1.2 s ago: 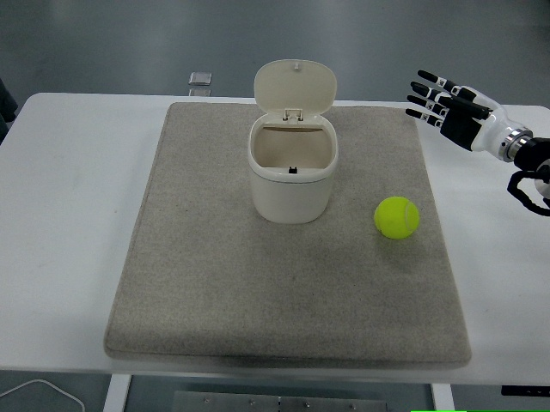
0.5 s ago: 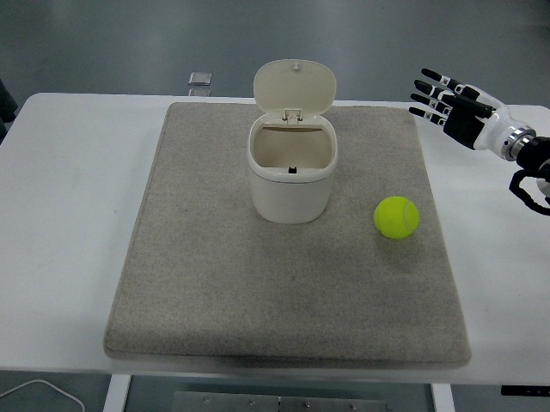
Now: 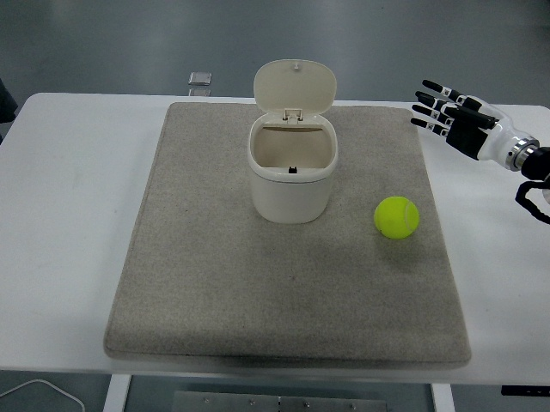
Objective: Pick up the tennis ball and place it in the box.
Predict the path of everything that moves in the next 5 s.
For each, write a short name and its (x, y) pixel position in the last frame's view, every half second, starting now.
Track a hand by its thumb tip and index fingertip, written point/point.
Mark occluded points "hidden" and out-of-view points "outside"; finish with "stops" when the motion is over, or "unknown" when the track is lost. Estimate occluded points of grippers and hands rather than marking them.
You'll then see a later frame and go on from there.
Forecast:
yellow-green tennis ball: (396, 217) (396, 217) (396, 217) (396, 217) (396, 217) (396, 217) (396, 217) (396, 217) (397, 217) (401, 202) (395, 149)
black and white robot hand: (446, 111)/(424, 82) (454, 106)/(424, 74) (441, 95)/(438, 58) (460, 126)/(451, 76) (452, 167)/(429, 110) (431, 208)/(400, 151) (414, 235)/(381, 180) (404, 241)/(371, 189) (404, 239)/(374, 198) (408, 224)/(380, 187) (402, 173)/(371, 132)

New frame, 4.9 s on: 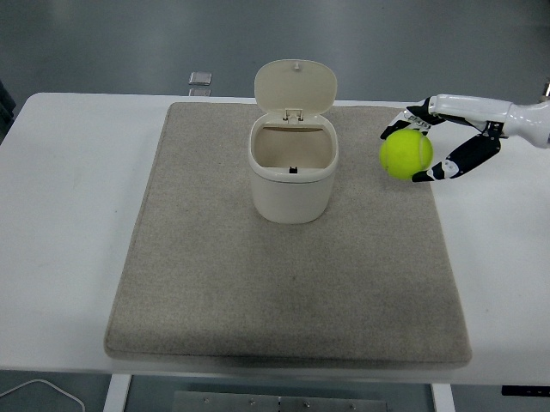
yellow-green tennis ball: (406, 154) (358, 131) (333, 125) (315, 125) (303, 130) (298, 168) stops
black and white robot hand: (412, 178)/(382, 137) (364, 155)/(334, 113) (337, 149)/(310, 106) (319, 149)/(294, 106) (306, 154)/(281, 111) (310, 151)/(280, 98) (334, 159)/(298, 108) (367, 127)/(349, 81) (397, 95)/(391, 58) (419, 93)/(404, 58) (420, 91)/(409, 52)

